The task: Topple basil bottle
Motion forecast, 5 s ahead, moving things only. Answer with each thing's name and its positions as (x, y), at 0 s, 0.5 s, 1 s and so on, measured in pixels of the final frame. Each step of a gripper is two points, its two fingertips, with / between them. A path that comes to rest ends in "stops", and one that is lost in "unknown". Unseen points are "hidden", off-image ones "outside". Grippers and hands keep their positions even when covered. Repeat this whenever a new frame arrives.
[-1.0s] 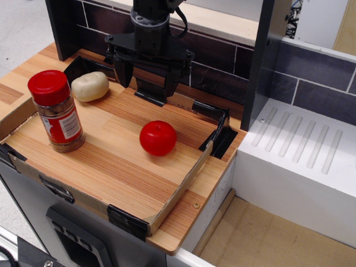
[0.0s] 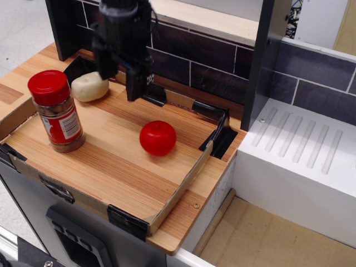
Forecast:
red-capped spice bottle: (57, 110) (57, 110) (57, 110) (56, 110) (55, 110) (53, 112) (53, 112) (53, 112) (53, 132) (61, 143) (63, 149)
black robot gripper: (107, 78)/(133, 100) (91, 66)/(109, 92) (71, 58)/(86, 84) (57, 61)/(75, 87) (48, 70)/(66, 95) (41, 80)/(58, 106) (45, 84)/(57, 111) (48, 88)/(56, 116) (75, 107)/(78, 142) (98, 122)/(97, 160) (103, 134)/(101, 166)

